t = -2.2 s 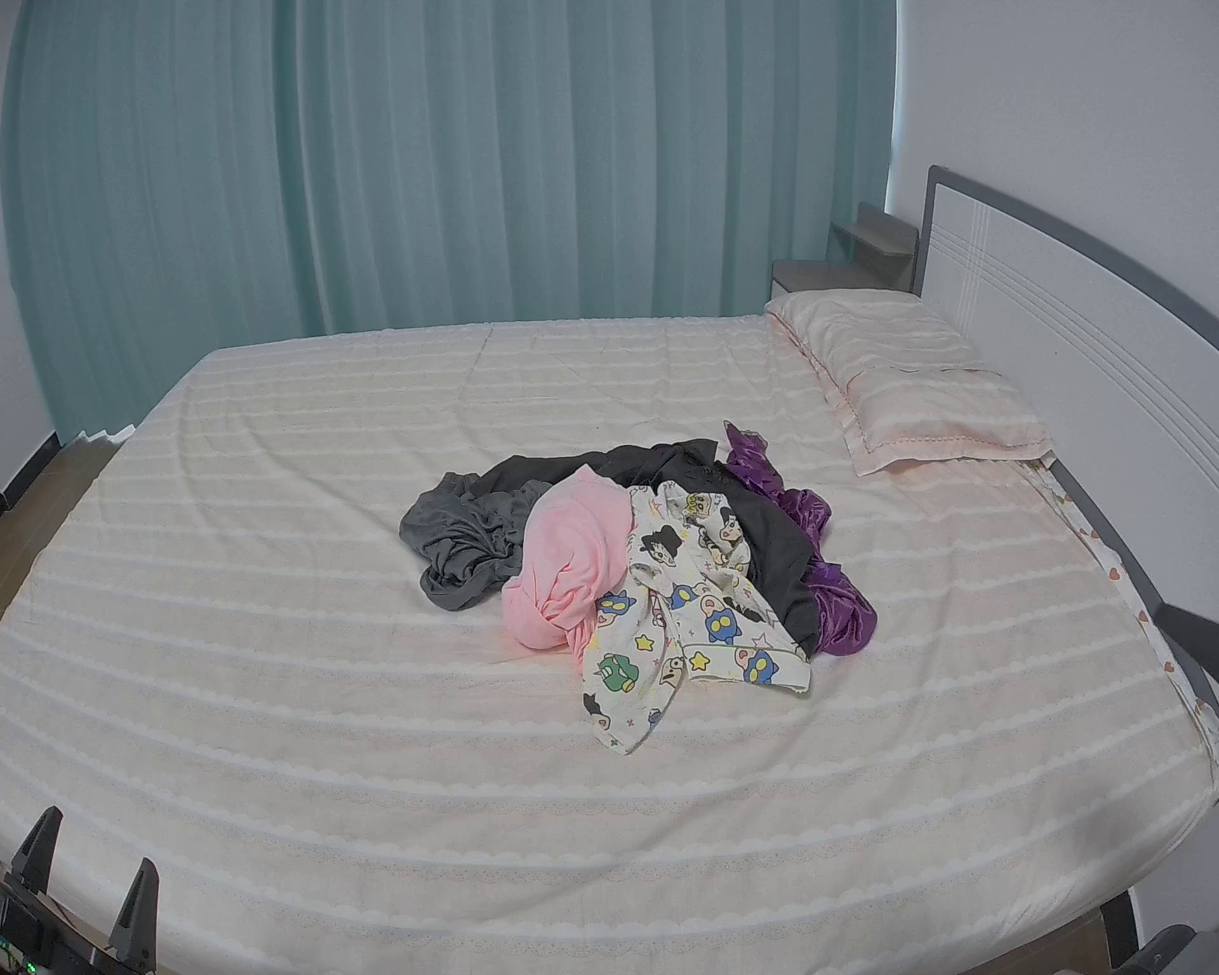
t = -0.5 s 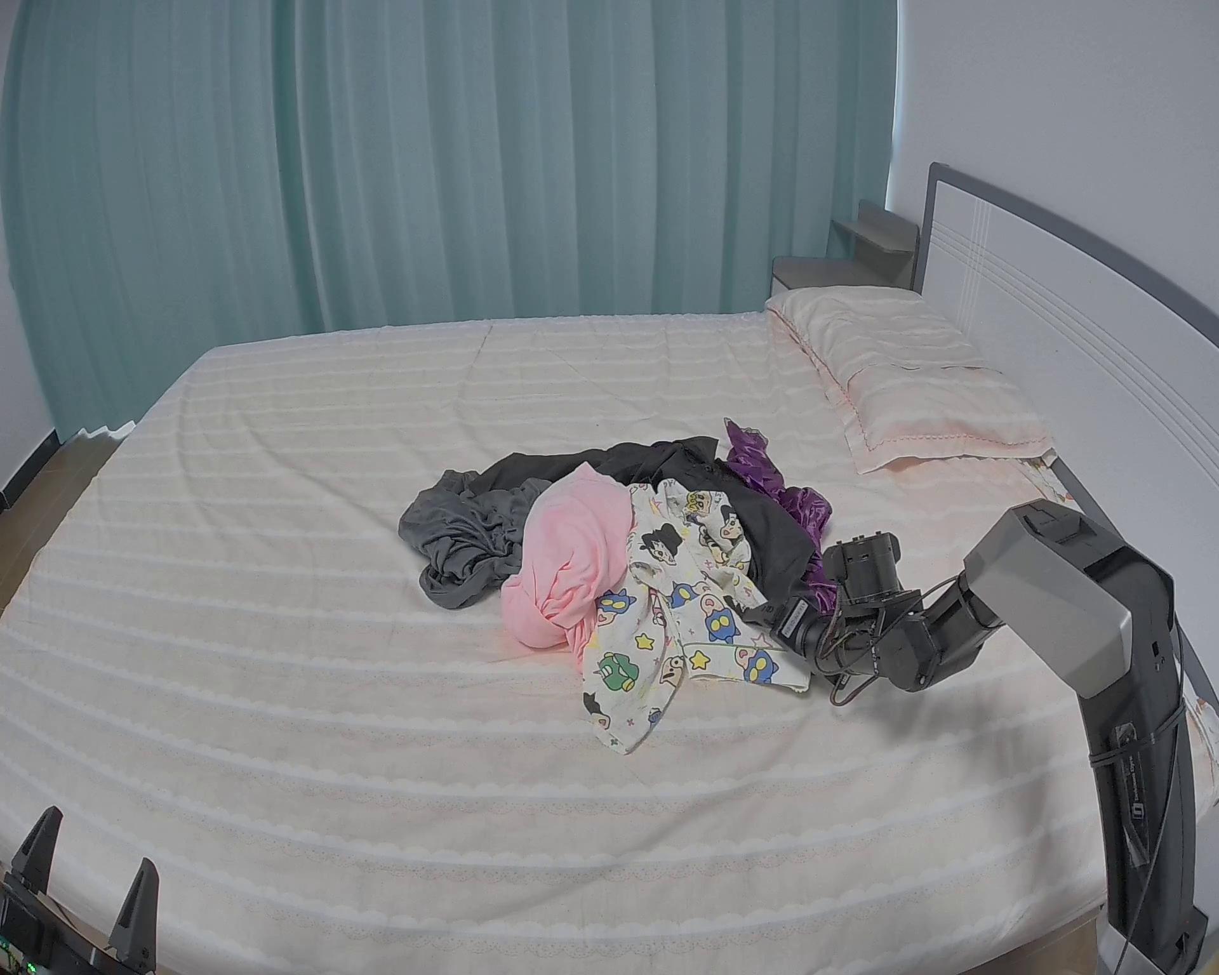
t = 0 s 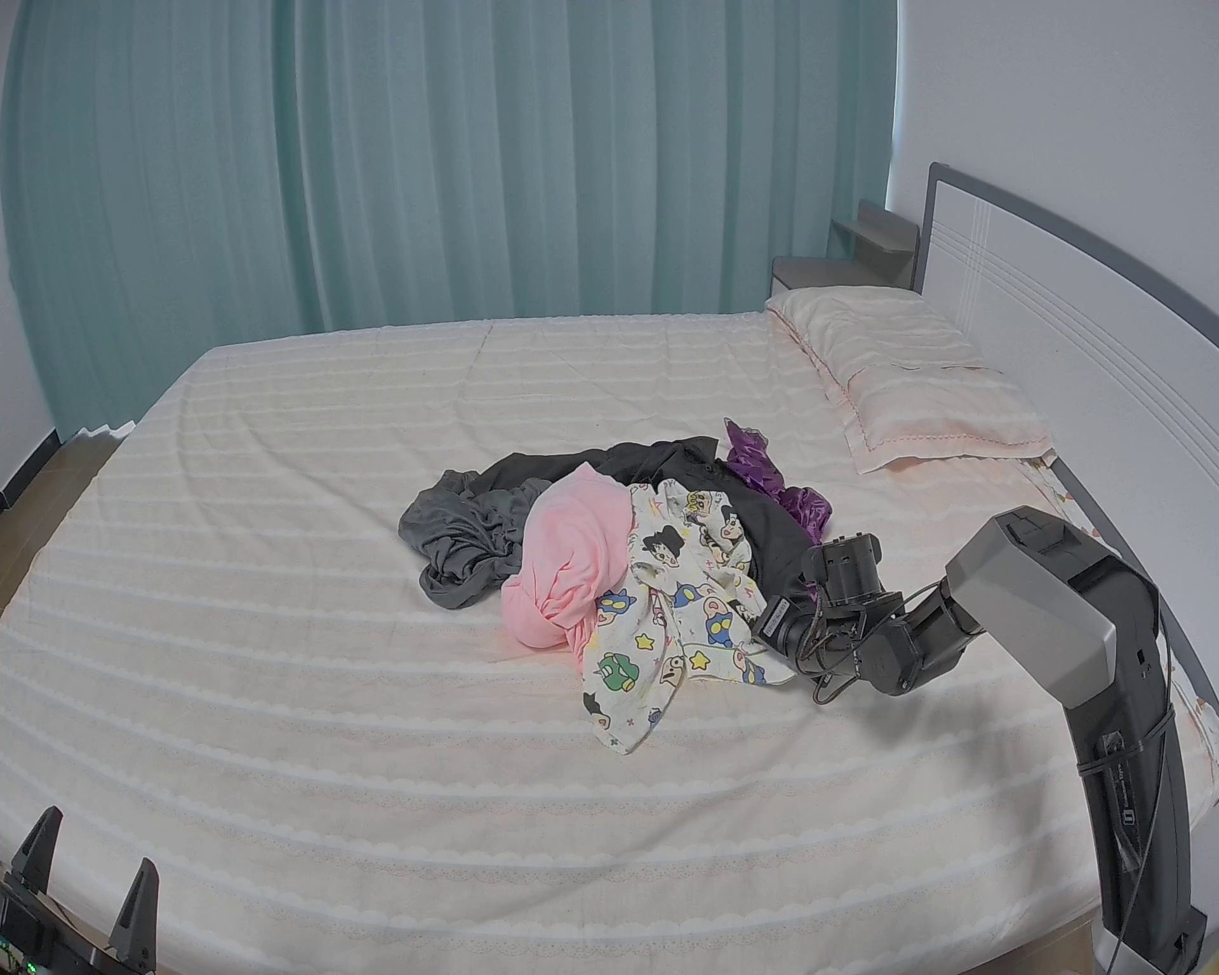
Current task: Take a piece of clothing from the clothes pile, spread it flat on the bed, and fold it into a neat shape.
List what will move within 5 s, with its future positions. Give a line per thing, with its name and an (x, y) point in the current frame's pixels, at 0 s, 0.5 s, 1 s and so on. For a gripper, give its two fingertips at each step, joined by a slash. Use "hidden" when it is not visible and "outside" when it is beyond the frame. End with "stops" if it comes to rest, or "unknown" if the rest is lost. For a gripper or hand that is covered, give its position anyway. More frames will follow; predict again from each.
white cartoon-print pajama shirt: (678, 604) (682, 619) (685, 634) (688, 644) (688, 644) (688, 644) (688, 644) (688, 642) (714, 648) (747, 655) (768, 667)
black garment: (693, 510) (709, 530) (724, 550) (733, 562) (733, 562) (733, 562) (733, 562) (733, 562) (732, 558) (729, 554) (724, 547)
robot's left gripper: (61, 813)/(149, 862) (61, 813)/(149, 862) (61, 813)/(149, 862) (61, 813)/(149, 862) (61, 813)/(149, 862) (61, 813)/(149, 862) (61, 813)/(149, 862) (61, 813)/(149, 862) (60, 811)/(149, 862) (23, 771)/(104, 824) (94, 627)/(174, 714)
robot's right gripper: (761, 639)/(764, 642) (778, 664)/(780, 666) (810, 695)/(817, 703) (778, 725)/(837, 751) (750, 756)/(816, 775) (704, 762)/(777, 773) (704, 748)/(747, 751) (726, 727)/(730, 729) (778, 698)/(782, 699) (856, 575)/(859, 575) (890, 449)/(891, 451)

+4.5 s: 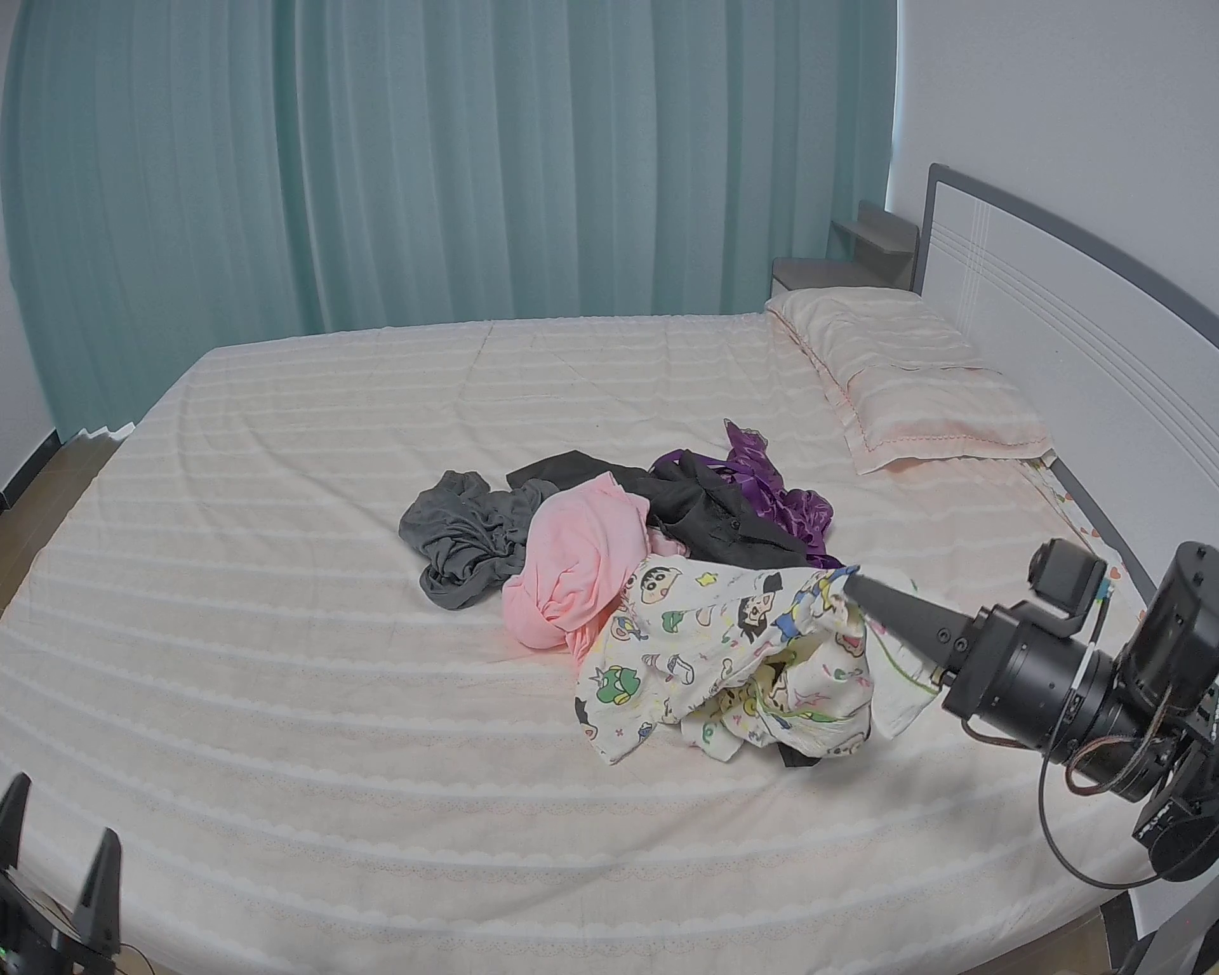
white cartoon-print pajama shirt: (747, 655) (768, 667) (784, 677) (785, 676) (796, 667) (808, 669) (819, 686) (793, 623) (776, 637) (778, 690) (783, 698)
robot's left gripper: (23, 771)/(104, 824) (94, 627)/(174, 714) (347, 598)/(447, 642) (561, 709)/(654, 741) (621, 720)/(710, 739) (632, 722)/(683, 731) (595, 714)/(599, 715) (518, 562)/(523, 562) (465, 537)/(470, 536) (489, 610)/(494, 608) (498, 623)/(503, 621)
robot's right gripper: (856, 575)/(859, 575) (890, 449)/(891, 451) (876, 461)/(878, 463) (867, 463)/(868, 465) (885, 422)/(886, 425) (896, 423)/(896, 426) (922, 466)/(923, 468) (945, 371)/(947, 375) (938, 410)/(940, 415) (921, 505)/(922, 509) (926, 526)/(927, 530)

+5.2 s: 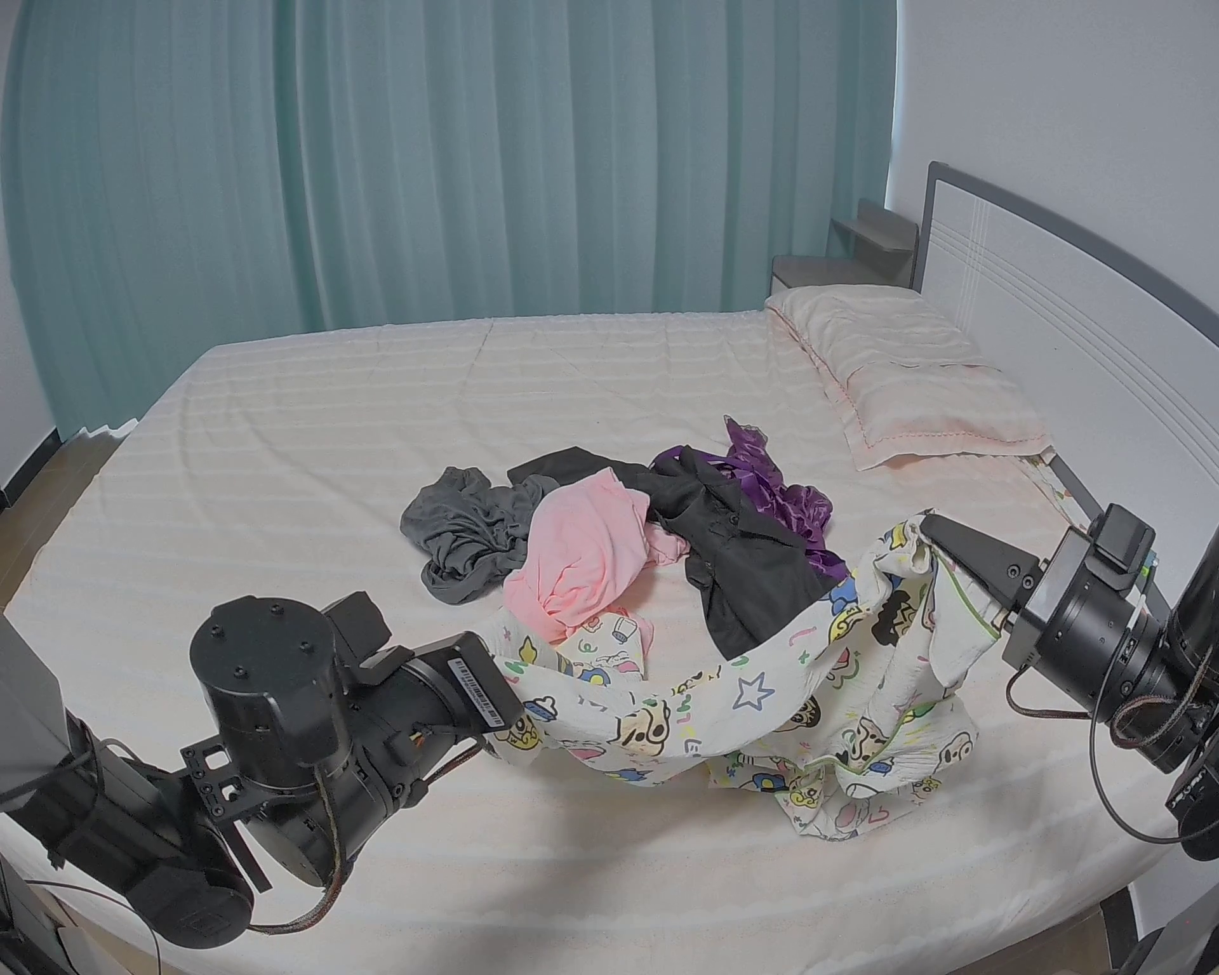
white cartoon-print pajama shirt: (785, 697) (782, 687) (779, 678) (777, 672) (777, 678) (779, 687) (781, 702) (779, 722) (777, 731) (780, 710) (783, 683)
black garment: (722, 539) (725, 527) (728, 515) (746, 507) (792, 503) (846, 499) (905, 497) (960, 498) (1013, 501) (1050, 501) (1067, 499)
robot's left gripper: (499, 624)/(503, 622) (497, 622)/(502, 621) (492, 627)/(497, 625) (478, 620)/(483, 619) (466, 610)/(471, 609) (464, 607)/(469, 606) (473, 617)/(477, 616) (512, 650)/(517, 649) (507, 642)/(512, 641) (486, 624)/(491, 622) (446, 605)/(451, 603)
robot's right gripper: (930, 523)/(930, 527) (934, 518)/(934, 522) (947, 504)/(947, 508) (952, 501)/(952, 505) (954, 499)/(954, 503) (950, 505)/(950, 509) (925, 531)/(925, 535) (880, 589)/(881, 592) (881, 585)/(882, 589) (903, 547)/(904, 551) (971, 475)/(970, 478)

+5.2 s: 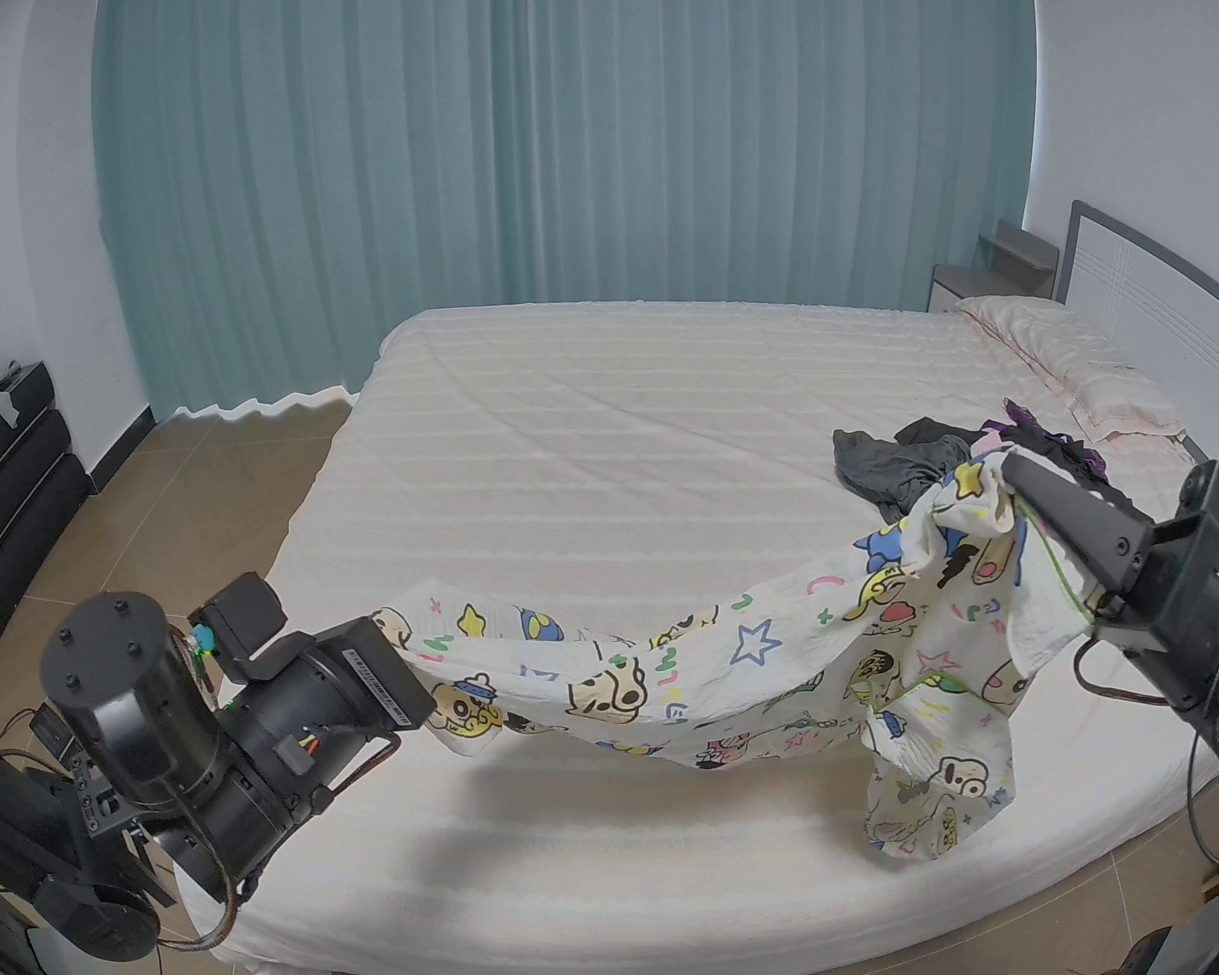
white cartoon-print pajama shirt: (785, 670) (796, 650) (762, 657) (732, 663) (709, 674) (701, 693) (692, 721) (687, 730) stops
robot's left gripper: (427, 590)/(432, 588) (349, 513)/(353, 511) (340, 510)/(345, 508) (419, 497)/(424, 496) (455, 475)/(460, 474) (490, 495)/(494, 493) (492, 525)/(496, 524) (444, 621)/(516, 607) (411, 673)/(479, 654) (407, 648)/(472, 612) (423, 481)/(484, 413)
robot's right gripper: (1024, 456)/(1021, 459) (1189, 344)/(1182, 346) (1113, 307)/(1110, 311) (976, 353)/(977, 356) (922, 375)/(924, 378) (883, 427)/(885, 429) (851, 476)/(854, 479) (818, 483)/(854, 522) (858, 495)/(894, 547) (897, 546)/(930, 602) (928, 592)/(962, 643)

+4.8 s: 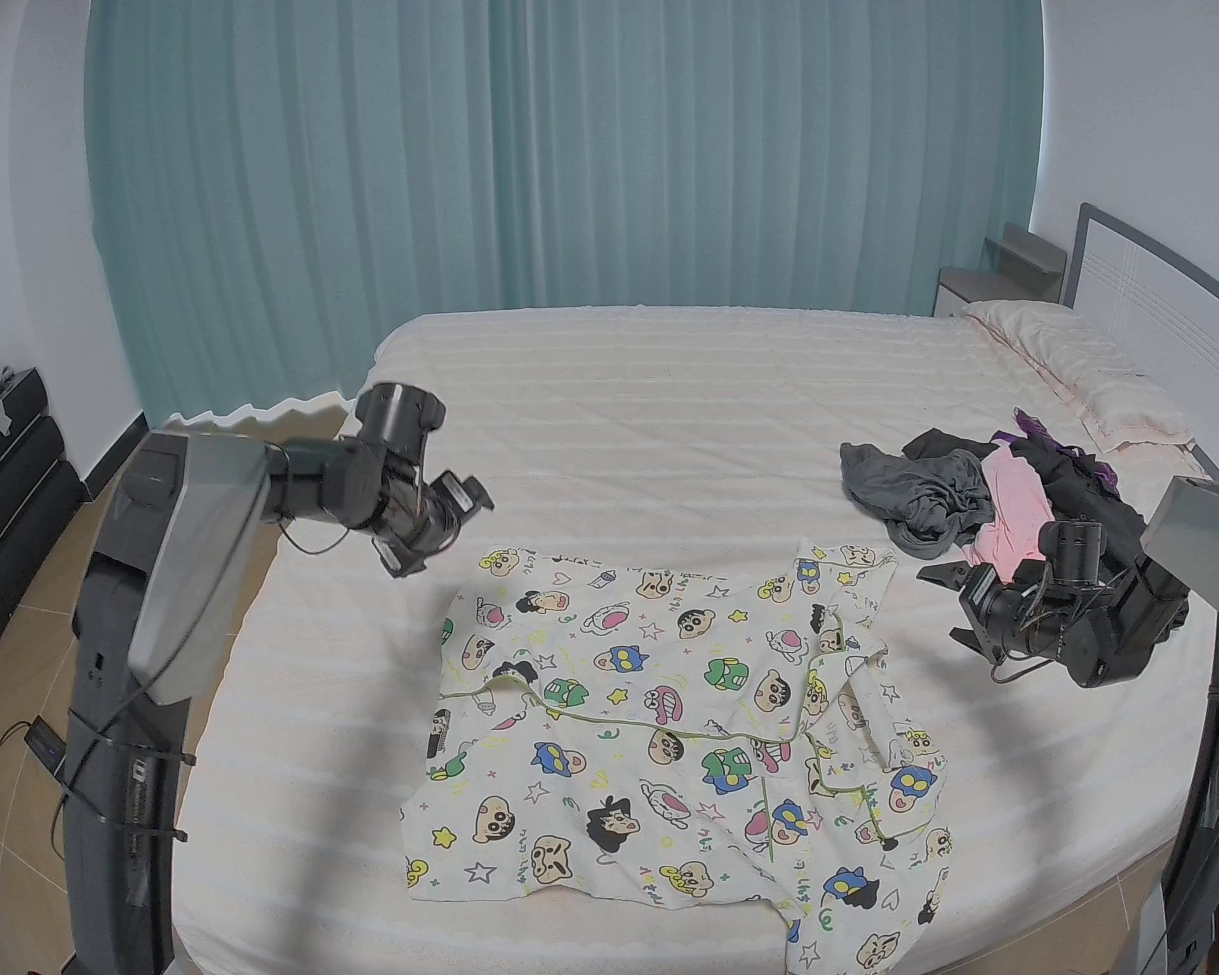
robot's left gripper: (423, 558)/(485, 501) (413, 433)/(473, 353) (407, 562)/(464, 487) (418, 725)/(464, 669) (423, 763)/(471, 709) (423, 764)/(471, 710) (426, 776)/(475, 723) (429, 788)/(479, 736) (428, 788)/(478, 736) (416, 772)/(475, 723) (403, 782)/(470, 741)
robot's right gripper: (922, 577)/(953, 632) (927, 615)/(963, 661) (913, 655)/(950, 688) (883, 678)/(928, 697) (863, 687)/(907, 708) (894, 698)/(896, 699) (962, 677)/(965, 679) (987, 664)/(988, 666) (986, 650)/(989, 654) (922, 630)/(965, 666) (911, 634)/(956, 669)

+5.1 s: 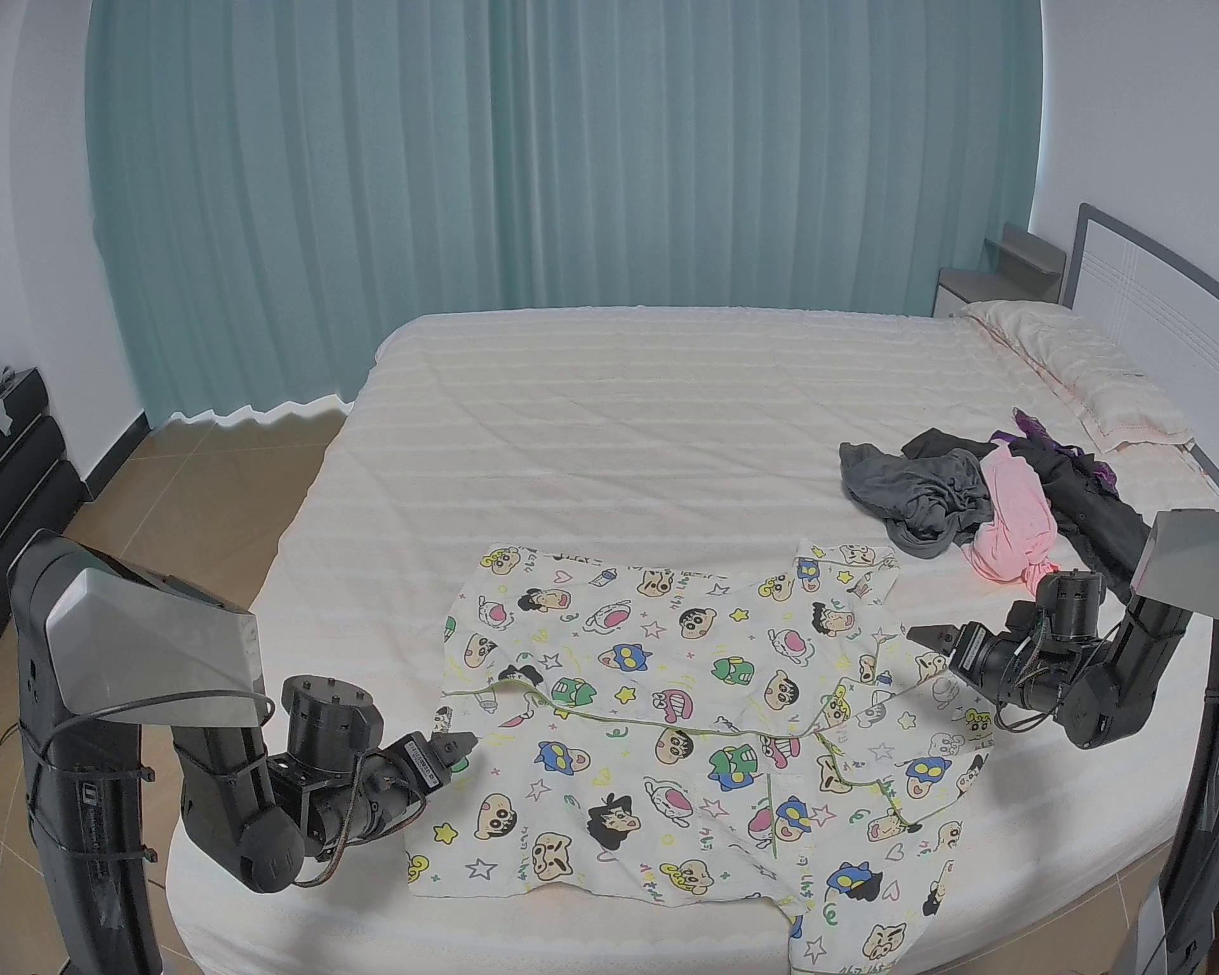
robot's left gripper: (402, 783)/(469, 743) (429, 809)/(505, 776) (488, 803)/(570, 777) (516, 883)/(606, 884) (489, 816)/(573, 799) (419, 734)/(484, 700) (434, 768)/(503, 747) (473, 809)/(549, 799) (503, 850)/(586, 851) (449, 767)/(522, 745) (393, 771)/(458, 741)
robot's right gripper: (912, 633)/(956, 668) (909, 630)/(954, 665) (901, 633)/(947, 667) (892, 641)/(939, 674) (891, 642)/(938, 675) (889, 642)/(936, 675) (885, 644)/(933, 676) (877, 647)/(925, 679) (869, 653)/(919, 684) stops

